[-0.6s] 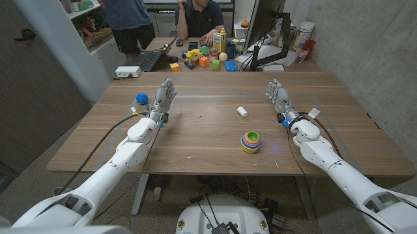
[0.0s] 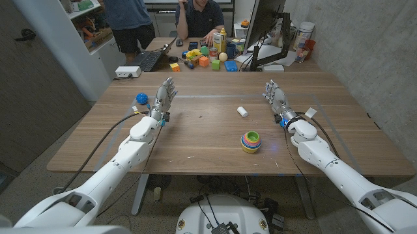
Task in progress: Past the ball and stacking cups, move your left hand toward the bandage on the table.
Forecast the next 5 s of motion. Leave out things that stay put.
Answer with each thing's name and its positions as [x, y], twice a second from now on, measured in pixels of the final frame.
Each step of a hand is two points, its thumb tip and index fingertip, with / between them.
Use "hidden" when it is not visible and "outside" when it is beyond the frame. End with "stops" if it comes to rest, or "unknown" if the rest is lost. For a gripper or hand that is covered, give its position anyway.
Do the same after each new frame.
left robot hand: [177, 91]/[171, 77] [182, 85]/[178, 70] [186, 79]/[186, 63] [193, 74]/[197, 60] [201, 69]/[210, 59] [209, 65]/[223, 57] [215, 65]/[233, 59] [221, 67]/[241, 63] [228, 72]/[248, 72] [235, 79]/[253, 82] [236, 87]/[253, 91]

